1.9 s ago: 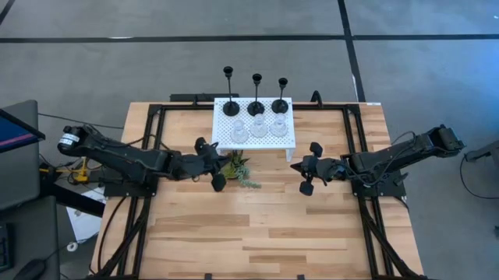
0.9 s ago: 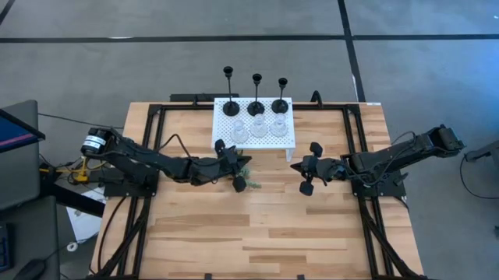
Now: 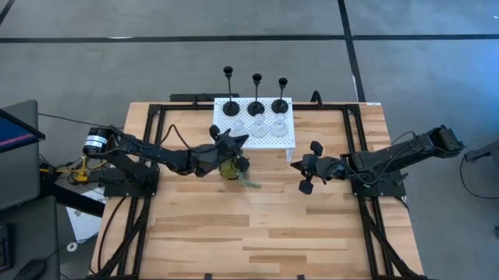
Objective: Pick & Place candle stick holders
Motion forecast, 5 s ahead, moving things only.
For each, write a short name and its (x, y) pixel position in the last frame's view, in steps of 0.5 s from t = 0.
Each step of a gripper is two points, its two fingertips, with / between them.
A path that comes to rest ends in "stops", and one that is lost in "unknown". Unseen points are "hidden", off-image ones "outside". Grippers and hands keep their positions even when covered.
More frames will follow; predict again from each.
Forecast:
robot's left gripper: (248, 136)/(248, 136) (243, 130)/(243, 130) (239, 125)/(239, 125) (238, 125)/(238, 125) (230, 148)/(230, 148) (207, 153)/(207, 153) (200, 150)/(200, 150) stops
robot's right gripper: (290, 165)/(290, 165) (290, 165)/(290, 165) (290, 165)/(290, 165) (290, 165)/(290, 165) (285, 165)/(285, 165) (265, 166)/(265, 166) (243, 145)/(243, 145) (240, 130)/(240, 130) (243, 121)/(243, 121) (238, 121)/(238, 121) (239, 123)/(239, 123)

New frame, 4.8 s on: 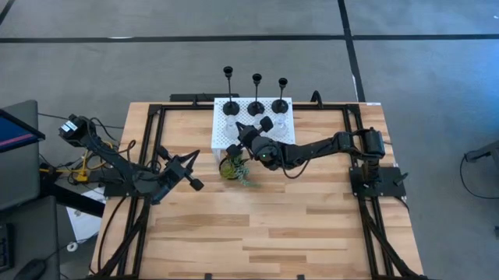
robot's right gripper: (237, 122)/(237, 122) (238, 130)/(238, 130) (251, 142)/(251, 142) (264, 142)/(264, 142) (260, 146)/(260, 146) (265, 152)/(265, 152) (268, 141)/(268, 141) (261, 130)/(261, 130) (266, 124)/(266, 124) (262, 122)/(262, 122) (260, 125)/(260, 125)

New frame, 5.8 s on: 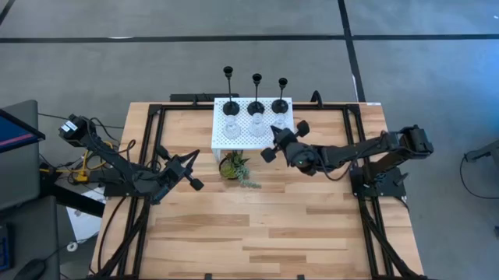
robot's left gripper: (199, 150)/(199, 150) (199, 150)/(199, 150) (199, 150)/(199, 150) (199, 150)/(199, 150) (199, 150)/(200, 150) (208, 166)/(208, 166) (196, 174)/(196, 174) stops
robot's right gripper: (271, 127)/(271, 127) (277, 123)/(277, 123) (279, 123)/(279, 123) (274, 134)/(274, 134) (290, 156)/(290, 156) (293, 165)/(293, 165) (299, 168)/(299, 168) (307, 161)/(307, 161) (326, 159)/(326, 159) (326, 162)/(326, 162) (316, 173)/(316, 173)

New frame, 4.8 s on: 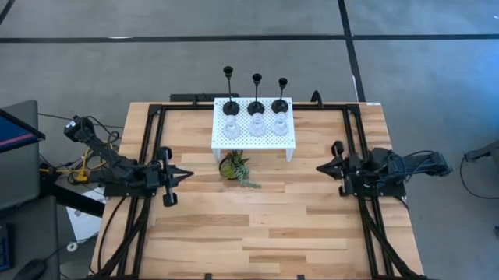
robot's left gripper: (195, 174)/(195, 174) (195, 174)/(195, 174) (195, 174)/(195, 174) (194, 174)/(194, 174) (196, 175)/(196, 175) (193, 166)/(193, 166) (200, 159)/(200, 159) (196, 157)/(196, 157) (186, 158)/(186, 159) (194, 167)/(194, 167) (199, 173)/(199, 173)

